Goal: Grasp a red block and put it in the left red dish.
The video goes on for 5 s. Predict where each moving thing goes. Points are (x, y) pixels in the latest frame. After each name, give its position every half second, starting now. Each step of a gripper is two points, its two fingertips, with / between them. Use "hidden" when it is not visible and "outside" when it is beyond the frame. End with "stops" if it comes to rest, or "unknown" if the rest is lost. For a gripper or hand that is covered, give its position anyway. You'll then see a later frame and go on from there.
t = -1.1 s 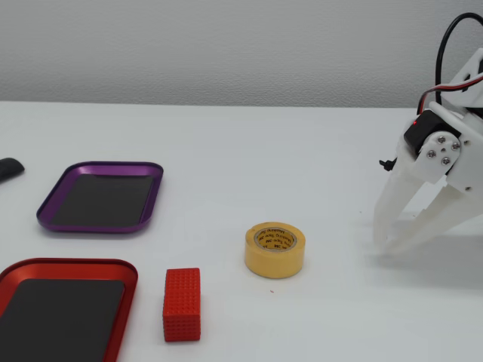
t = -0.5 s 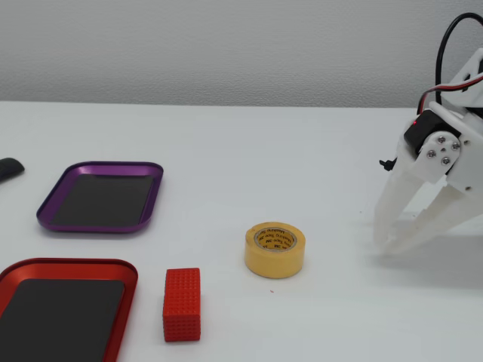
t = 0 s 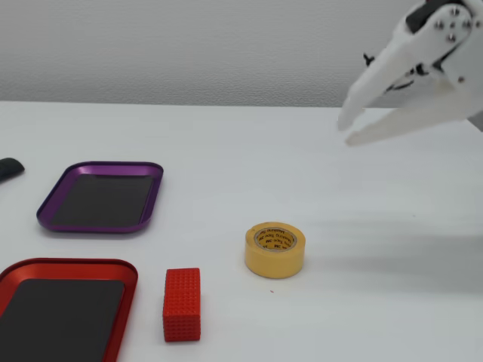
red block: (182, 304) (182, 304) (182, 304) (182, 304) (182, 304) (182, 304) (182, 304) (143, 233) (103, 161) (39, 231) (54, 293)
white robot gripper: (341, 128)/(348, 143) (244, 207)/(302, 217) (173, 273)/(261, 278) (151, 303)/(238, 305) (147, 302)/(229, 305) (150, 291)/(217, 296) (150, 307)/(216, 311) (108, 230)/(175, 243) (66, 153)/(134, 174) (4, 222)/(68, 238) (19, 293)/(78, 296)

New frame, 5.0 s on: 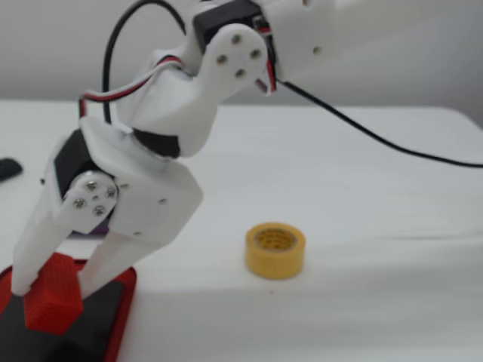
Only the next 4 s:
red block: (54, 293) (27, 324) stops
white robot gripper: (19, 293)/(78, 296) (28, 293)/(93, 302) (44, 94)/(137, 130) (221, 29)/(302, 72) (312, 100)/(372, 144) (341, 206)/(395, 239) (359, 236)/(397, 259) (377, 245)/(397, 260) (388, 250)/(396, 261)

